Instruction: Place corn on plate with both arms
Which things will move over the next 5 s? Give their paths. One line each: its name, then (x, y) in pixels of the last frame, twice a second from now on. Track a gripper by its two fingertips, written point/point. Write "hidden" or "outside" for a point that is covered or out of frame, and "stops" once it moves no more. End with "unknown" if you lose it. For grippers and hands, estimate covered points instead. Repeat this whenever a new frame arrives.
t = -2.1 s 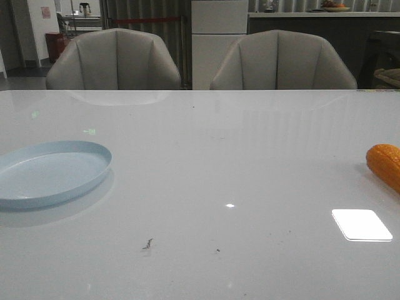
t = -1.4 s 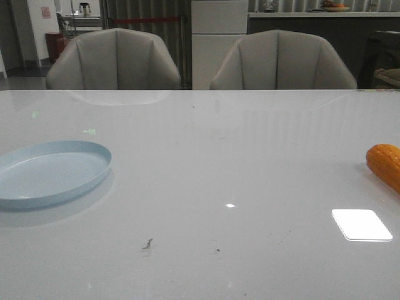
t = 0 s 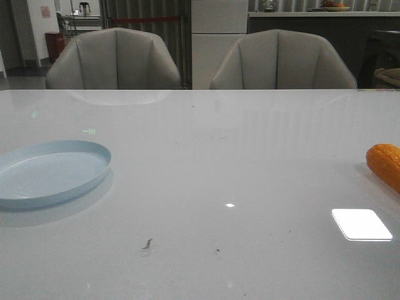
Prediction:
light blue plate: (42, 174) (42, 174) (42, 174) (42, 174) (47, 174) (72, 166) (108, 154) (175, 160) (202, 189) (202, 194) (202, 194)
robot's left gripper: outside outside outside outside outside outside (41, 150)/(49, 148) (123, 152)/(130, 151) (149, 189)/(157, 188) (137, 174)/(164, 175) outside

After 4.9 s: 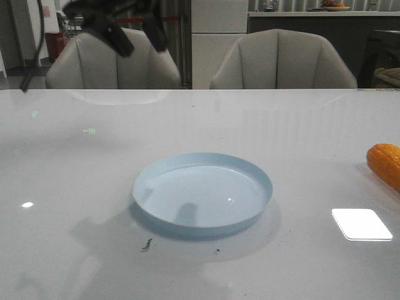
orange corn cob: (399, 171) (399, 171) (399, 171) (399, 171) (398, 170) (362, 142) (326, 113) (289, 122) (251, 152) (216, 181) (216, 181)
robot's left gripper: (133, 49)/(161, 45) outside outside outside stops
robot's right gripper: outside outside outside outside (385, 159)/outside (388, 185)/outside (334, 128)/(364, 126) (211, 138)/(237, 131) (189, 196)/(220, 182) (189, 106)/(223, 98) outside

